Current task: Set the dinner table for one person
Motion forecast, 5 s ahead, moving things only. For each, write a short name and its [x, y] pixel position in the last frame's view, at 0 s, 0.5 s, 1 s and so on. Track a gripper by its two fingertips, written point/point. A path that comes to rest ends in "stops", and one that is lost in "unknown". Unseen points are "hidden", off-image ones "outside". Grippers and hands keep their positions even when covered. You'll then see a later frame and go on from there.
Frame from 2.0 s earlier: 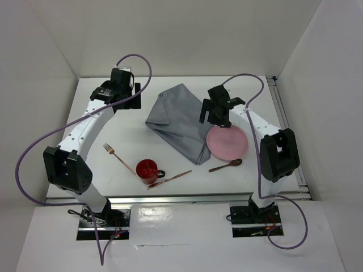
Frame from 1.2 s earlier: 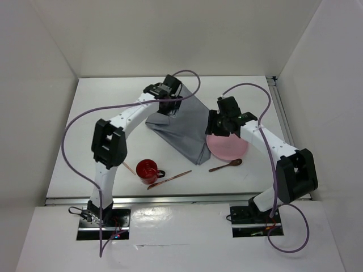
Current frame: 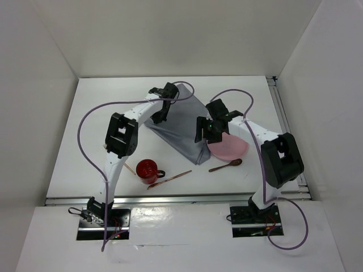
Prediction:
grey cloth placemat: [180, 121] [177, 120] [177, 120] [175, 119] [169, 113] [160, 109] [162, 91] [164, 86] [165, 114] stops
robot's left gripper: [156, 122]/[156, 122] [141, 105]/[141, 105] [142, 106]/[142, 106] [137, 106]/[137, 106] [116, 86]/[116, 86] [105, 72]/[105, 72] [112, 63]/[112, 63] [116, 77]/[117, 77] [106, 109]/[111, 104] [118, 139]/[130, 130] [118, 140]/[129, 132]
robot's right gripper: [195, 141]/[208, 142] [192, 138]/[205, 139] [190, 141]/[202, 141] [196, 143]/[196, 143] [202, 111]/[202, 111] [203, 83]/[203, 83] [206, 59]/[206, 59] [209, 77]/[209, 77] [194, 118]/[208, 117] [201, 128]/[201, 128] [206, 141]/[206, 141]

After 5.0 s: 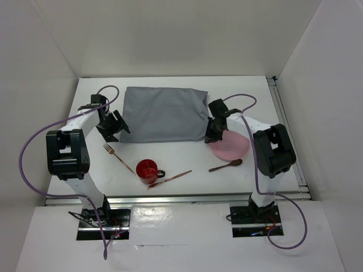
grey cloth placemat: [165, 114] [165, 114] [165, 113] [165, 112] [162, 95] [164, 107] [171, 95] [170, 97] [174, 122] [175, 123] [175, 126]
pink plate: [229, 142] [246, 140] stops
robot's left gripper: [118, 140]/[129, 132] [117, 141]/[129, 132] [116, 143]/[127, 135] [124, 133]/[124, 133] [114, 84]/[114, 84] [105, 73]/[105, 73] [117, 70]/[117, 70] [121, 104]/[122, 103] [118, 116]/[118, 116] [138, 138]/[138, 138] [137, 144]/[137, 144]
robot's right gripper: [206, 142]/[207, 142] [221, 145]/[221, 145] [203, 135]/[214, 142] [206, 134]/[206, 134] [208, 86]/[208, 86] [217, 77]/[217, 77] [217, 66]/[217, 66] [218, 102]/[218, 102] [212, 127]/[214, 128] [207, 139]/[207, 139] [210, 148]/[210, 148]

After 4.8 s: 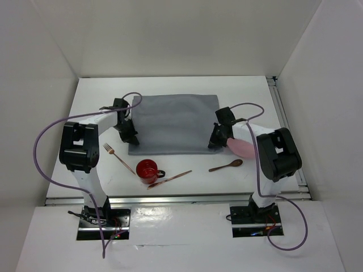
pink plate: [247, 140] [247, 140] [247, 140] [247, 140] [246, 138] [239, 116] [197, 112] [177, 120] [175, 124] stops
robot's left gripper: [137, 144]/[137, 144] [136, 149]/[136, 149] [128, 128]/[138, 125] [129, 125]/[143, 122] [131, 129]/[145, 126] [129, 123]/[145, 121] [126, 124]/[143, 121] [112, 128]/[132, 123] [113, 130]/[132, 125] [98, 120]/[119, 114] [95, 127]/[114, 119]
robot's right gripper: [210, 147]/[210, 147] [212, 152]/[212, 152] [216, 124]/[229, 132] [245, 149]/[255, 163] [244, 151]/[250, 161] [253, 135]/[253, 135] [217, 118]/[218, 118] [193, 126]/[193, 126] [186, 127]/[198, 132] [154, 137]/[168, 131] [149, 161]/[159, 152]

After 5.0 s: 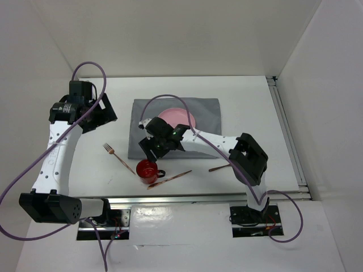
red mug: [149, 172] [150, 167] [180, 118] [206, 100] [208, 102] stops
copper fork: [119, 159] [119, 159] [119, 159] [119, 159] [119, 159] [119, 159] [120, 156] [129, 142] [146, 129] [146, 135] [146, 135]
robot's left gripper: [95, 127]/[114, 119] [96, 128]/[115, 119] [100, 135]/[118, 127] [104, 144]/[121, 136] [106, 146]/[123, 138] [112, 160]/[127, 152] [120, 162]/[127, 157] [124, 143]/[124, 143] [145, 130]/[145, 130] [140, 136]/[151, 136] [134, 123]/[149, 121]
robot's right gripper: [149, 161]/[159, 152] [155, 163]/[155, 163] [184, 118]/[185, 118] [216, 99]/[218, 99] [215, 104]/[218, 105] [210, 89]/[226, 94] [218, 86]/[236, 92] [218, 112]/[236, 117] [219, 146]/[236, 153] [223, 163]/[234, 172] [215, 167]/[224, 175]

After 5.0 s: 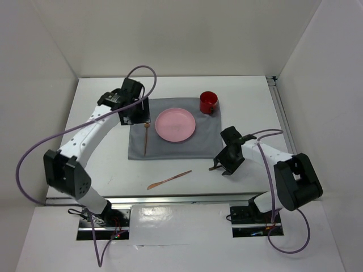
brown wooden spoon: [226, 165] [226, 163] [224, 156] [213, 137] [201, 133] stops
robot's left gripper: [133, 124]/[148, 122] [131, 126]/[146, 125] [131, 128]/[146, 126] [129, 132]/[145, 131] [128, 133]/[143, 132] [128, 133]/[143, 131] [126, 123]/[141, 121] [115, 121]/[132, 117] [110, 121]/[127, 116] stops
robot's right gripper: [215, 166]/[223, 174] [215, 163]/[222, 170] [223, 164]/[224, 166] [205, 136]/[207, 136] [198, 139]/[200, 139] [198, 139]/[207, 140] [177, 149]/[188, 142] [170, 177]/[176, 164] [172, 183]/[177, 170] [173, 175]/[175, 171] [174, 175]/[174, 175]

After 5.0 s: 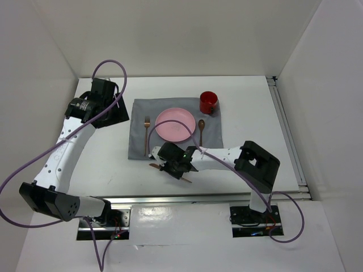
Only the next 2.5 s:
copper knife: [170, 173] [175, 162] [199, 136] [207, 132] [211, 132] [211, 135]
robot's right gripper: [174, 175]/[174, 175] [178, 164]/[178, 164] [200, 141]/[200, 141] [209, 137]/[209, 137] [209, 137]/[213, 137] [205, 129]/[223, 130]

